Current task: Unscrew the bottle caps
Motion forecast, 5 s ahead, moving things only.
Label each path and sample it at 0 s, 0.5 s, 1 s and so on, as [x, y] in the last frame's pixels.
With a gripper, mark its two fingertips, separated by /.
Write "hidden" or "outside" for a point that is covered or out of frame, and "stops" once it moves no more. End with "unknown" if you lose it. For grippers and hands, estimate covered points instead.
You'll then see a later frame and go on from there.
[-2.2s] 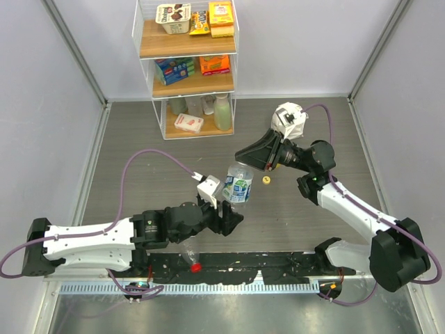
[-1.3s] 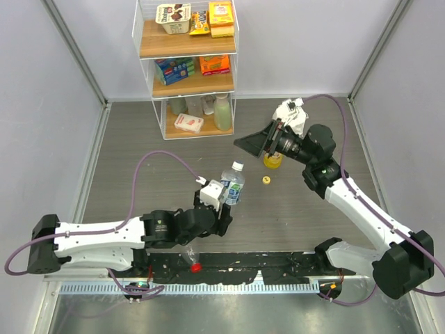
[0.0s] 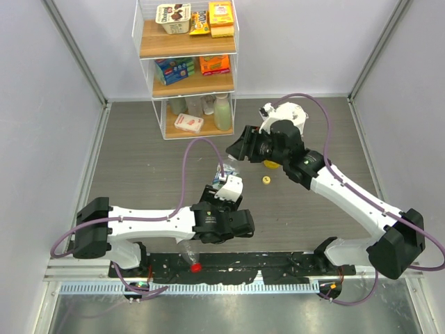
clear water bottle with blue-green label: [225, 179] [224, 180] [224, 186] [227, 191] [230, 192] [231, 189] [229, 183] [224, 181] [220, 180] stops
white bottle cap: [232, 157] [231, 157] [229, 163] [231, 168] [234, 170] [235, 168] [235, 162] [228, 160] [224, 159] hidden hidden
robot's left gripper: [207, 198]/[224, 203] [207, 200]/[224, 205] [209, 207]/[226, 213] [214, 211]/[230, 219] [220, 211]/[235, 220] [220, 211]/[235, 220] [215, 203]/[232, 210] [210, 200]/[227, 205] [205, 199]/[223, 205] stops
robot's right gripper: [227, 150]/[240, 150] [228, 152]/[234, 151] [226, 157]/[231, 155] [227, 162]/[229, 158] [230, 164]/[230, 159] [232, 158]/[238, 141] [226, 144]/[242, 137] [226, 150]/[241, 147] [216, 156]/[231, 152] [212, 156]/[227, 153] [216, 156]/[222, 155]

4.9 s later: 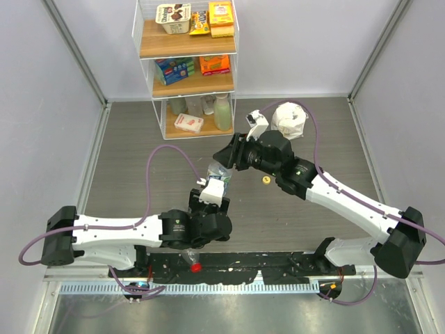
clear water bottle with blue-green label: [218, 180] [221, 184] [226, 188] [233, 190] [235, 191] [230, 192] [226, 183] [225, 178] [225, 178] [225, 182] [227, 189]
white bottle cap: hidden hidden hidden [233, 162] [235, 165] [234, 172] hidden [229, 159] [229, 159] [228, 163] hidden
robot's left gripper: [203, 200]/[221, 205] [205, 201]/[223, 206] [214, 206]/[230, 214] [228, 205]/[243, 215] [225, 210]/[241, 220] [219, 210]/[234, 219] [210, 199]/[228, 205] [207, 197]/[225, 203] [206, 198]/[224, 203] [208, 200]/[226, 206] [217, 208]/[233, 217]
robot's right gripper: [214, 156]/[224, 155] [217, 157]/[223, 155] [223, 161]/[226, 158] [227, 165]/[226, 160] [230, 164]/[226, 152] [231, 139]/[243, 133] [221, 149]/[241, 145] [221, 152]/[237, 149] [223, 152]/[230, 150] [221, 155]/[227, 152] [219, 165]/[221, 160]

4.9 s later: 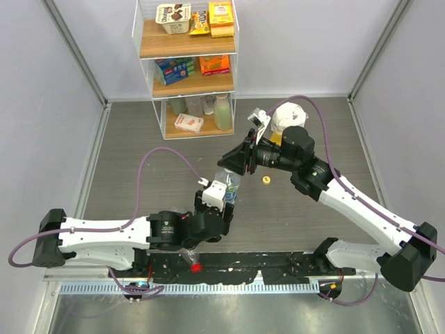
clear water bottle with blue-green label: [227, 188] [228, 195] [227, 196] [220, 192] [218, 190] [218, 189] [214, 188] [208, 187] [221, 193] [224, 191] [226, 191]
white bottle cap: hidden hidden hidden hidden hidden [242, 186] [233, 192] [229, 194] hidden hidden hidden
robot's left gripper: [214, 206]/[231, 213] [220, 213]/[235, 222] [220, 214]/[235, 223] [214, 212]/[229, 221] [213, 208]/[229, 217] [213, 209]/[228, 217] [209, 208]/[224, 216] [206, 208]/[221, 215] [213, 211]/[228, 221] [217, 209]/[232, 219] [217, 210]/[233, 219]
robot's right gripper: [218, 162]/[222, 157] [221, 171]/[221, 164] [224, 153]/[226, 148] [232, 147]/[238, 145] [238, 171]/[245, 169] [235, 171]/[253, 168] [231, 163]/[251, 158] [230, 162]/[240, 151] [226, 173]/[226, 160] [221, 180]/[220, 169] [220, 173]/[220, 168]

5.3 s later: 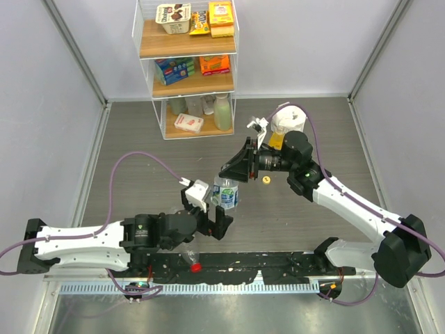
clear water bottle with blue-green label: [226, 191] [233, 179] [241, 167] [243, 165] stops
clear bottle with red cap and label: [186, 238] [186, 238] [186, 238] [186, 238] [186, 238] [186, 238] [186, 238] [189, 238] [200, 236] [211, 231] [215, 229]
robot's left gripper: [210, 205]/[232, 217] [198, 202]/[222, 211] [194, 203]/[219, 211] [192, 205]/[217, 213] [189, 207]/[214, 215] [187, 210]/[213, 219] [176, 219]/[202, 229] [175, 241]/[196, 246] [196, 250]/[204, 252] [203, 245]/[212, 248] [198, 244]/[200, 245]
robot's right gripper: [220, 173]/[221, 168] [231, 157]/[237, 153] [241, 144]/[249, 141] [240, 146]/[249, 143] [236, 149]/[253, 143] [236, 144]/[258, 136] [235, 153]/[256, 144] [232, 161]/[252, 152] [216, 189]/[222, 184] [212, 202]/[213, 202] [214, 201]/[214, 201]

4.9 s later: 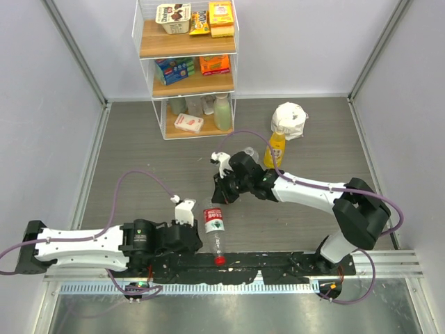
clear bottle with red cap and label: [215, 229] [215, 228] [217, 226] [219, 225] [219, 225] [219, 225] [221, 228] [220, 228] [211, 218] [202, 206] [207, 199]
robot's left gripper: [199, 243]/[202, 243] [203, 248]/[203, 248] [221, 240]/[221, 240] [220, 230]/[227, 233] [201, 216]/[224, 228] [202, 216]/[221, 235] [206, 224]/[222, 240] [213, 230]/[223, 239] [204, 219]/[215, 225] [200, 217]/[210, 222] [202, 207]/[213, 213]
robot's right gripper: [213, 201]/[214, 201] [220, 206]/[221, 206] [220, 214]/[220, 214] [214, 215]/[214, 215] [211, 189]/[217, 184] [226, 177]/[244, 167] [241, 171]/[258, 166] [242, 171]/[258, 166] [237, 168]/[252, 163] [211, 182]/[223, 176] [204, 170]/[215, 164]

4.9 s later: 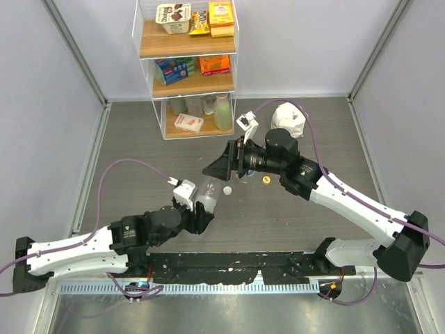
clear bottle with red cap and label: [207, 200] [207, 196] [208, 194] [210, 193] [215, 193] [214, 196] [218, 205] [214, 198] [210, 187] [205, 184] [206, 183]
robot's left gripper: [202, 208]/[213, 214] [201, 201]/[213, 208] [204, 199]/[215, 205] [205, 198]/[217, 205] [209, 198]/[221, 205] [210, 201]/[221, 209] [218, 212]/[226, 222] [217, 211]/[225, 221] [205, 198]/[217, 204] [197, 193]/[211, 197] [199, 193]/[213, 197]
robot's right gripper: [203, 171]/[215, 164] [205, 163]/[217, 159] [207, 159]/[219, 155] [208, 159]/[217, 156] [211, 159]/[216, 158] [209, 163]/[212, 159] [214, 176]/[212, 169] [216, 166]/[219, 152] [220, 145]/[237, 142] [213, 149]/[231, 148] [206, 152]/[220, 152]

